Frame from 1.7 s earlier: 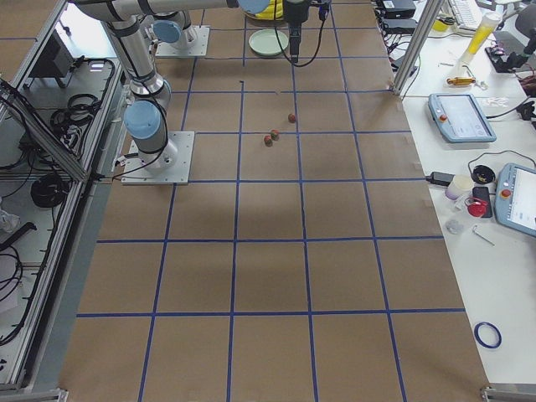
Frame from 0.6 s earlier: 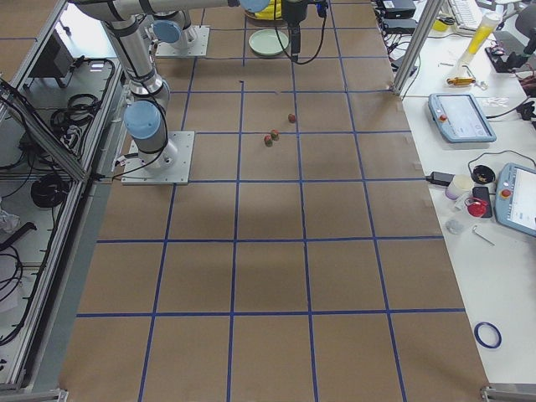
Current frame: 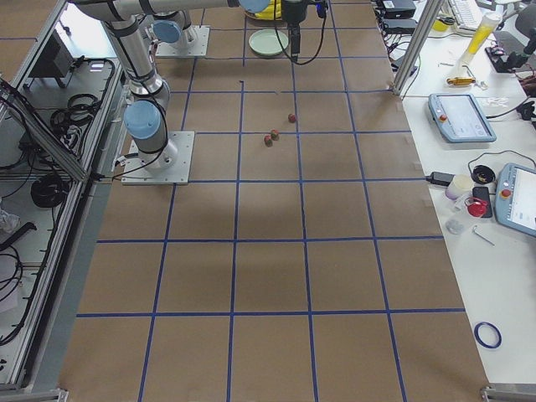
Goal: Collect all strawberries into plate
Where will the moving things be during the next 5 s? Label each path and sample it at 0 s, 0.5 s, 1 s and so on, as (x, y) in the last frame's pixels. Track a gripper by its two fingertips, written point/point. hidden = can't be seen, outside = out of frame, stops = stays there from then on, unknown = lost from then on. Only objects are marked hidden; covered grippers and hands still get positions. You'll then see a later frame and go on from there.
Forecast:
red strawberry: (268, 141) (268, 141) (268, 141) (268, 141) (268, 141) (268, 139) (272, 136) (278, 132) (284, 128) (282, 112) (275, 90)
red strawberry: (275, 134) (275, 134) (275, 134) (275, 134) (275, 134) hidden hidden hidden (286, 132) stops
robot's right gripper: (292, 45)/(294, 61) (290, 67)/(292, 83) (277, 99)/(283, 114) (263, 120)/(275, 134) (259, 127)/(272, 141) (260, 130)/(272, 143) (260, 135)/(271, 146) (265, 138)/(270, 144) (279, 131)/(284, 136) (280, 102)/(283, 107) (271, 76)/(272, 81)

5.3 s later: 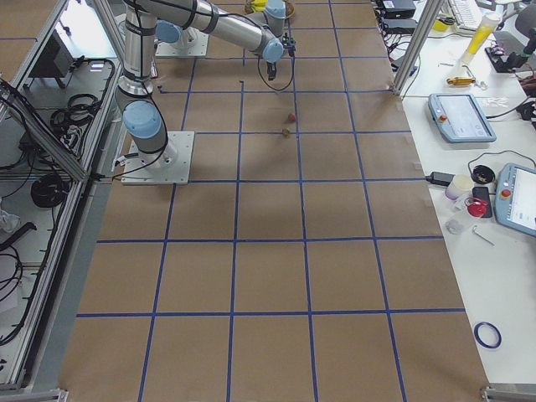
red strawberry: (272, 78) hidden hidden hidden hidden hidden hidden (289, 76) (289, 76) (289, 76) hidden
red strawberry: (286, 132) (286, 132) (286, 132) (286, 132) (286, 132) (287, 130) (282, 115) (268, 87) (264, 80) (262, 80) hidden
robot's right gripper: (268, 73)/(269, 80) (274, 77)/(279, 91) (281, 108)/(291, 123) (278, 121)/(289, 135) (280, 124)/(290, 137) (283, 129)/(287, 134) (278, 103)/(281, 109) (262, 76)/(262, 81) (260, 74)/(261, 82) (276, 85)/(280, 98) (289, 105)/(292, 117)

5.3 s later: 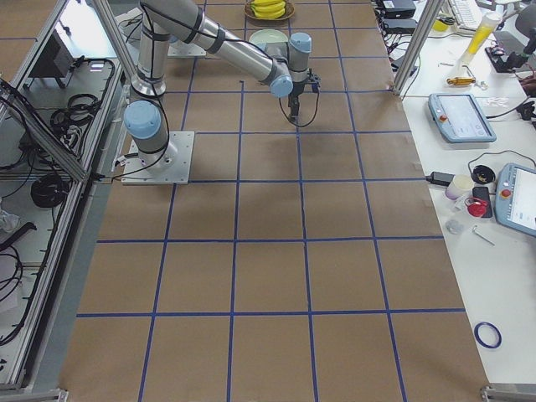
red strawberry: (291, 118) (294, 111) (297, 103) (292, 95) (279, 87) (269, 80) stops
robot's right gripper: (290, 107)/(292, 120) (291, 110)/(292, 120) (294, 111)/(295, 116) (291, 85)/(291, 90) (277, 78)/(276, 83) (279, 73)/(279, 87) (286, 76)/(289, 92) (287, 54)/(290, 70) (288, 50)/(291, 66) (288, 49)/(291, 65) (292, 51)/(294, 68)

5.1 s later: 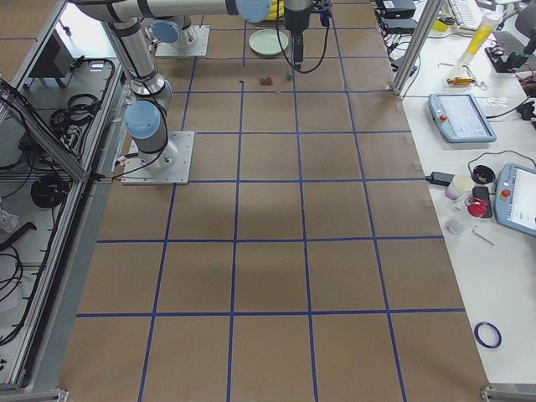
red strawberry: (289, 76) (289, 76) (289, 76) (289, 76) (289, 75) (289, 71) (283, 64) (275, 55) (267, 47) hidden hidden
robot's left gripper: outside/(282, 1) outside/(283, 10) (281, 33)/(284, 45) (287, 59)/(291, 70) (288, 71)/(292, 80) (289, 71)/(290, 76) (280, 49)/(281, 54) (266, 40)/(266, 46) (272, 38)/(273, 50) (271, 61)/(273, 72) (267, 74)/(269, 85)

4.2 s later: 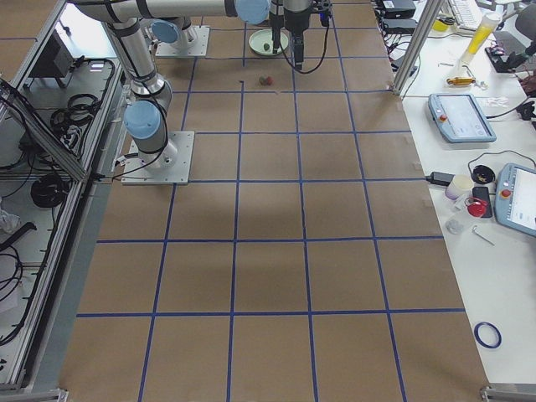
red strawberry: (262, 80) (262, 80) (262, 80) (262, 80) (262, 80) (262, 80) (262, 80) (262, 80) (262, 80) (265, 73) (270, 63)
red strawberry: (269, 80) (269, 80) (269, 80) (268, 72) (267, 54) (263, 43) (259, 38) stops
robot's left gripper: (273, 44)/(274, 56) (269, 67)/(271, 78) (267, 76)/(268, 85) (271, 73)/(272, 77) (269, 49)/(269, 54) (265, 33)/(264, 37) (267, 34)/(266, 42) (268, 49)/(270, 61) (263, 70)/(268, 81) (259, 77)/(263, 86) (263, 76)/(265, 81)

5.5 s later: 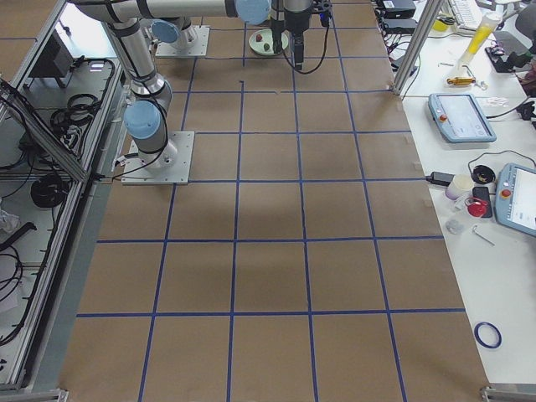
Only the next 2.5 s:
red strawberry: (276, 51) (270, 45) (266, 40) stops
robot's left gripper: (274, 49)/(275, 54) (268, 34)/(269, 38) (271, 23)/(273, 34) outside/(278, 11) outside outside

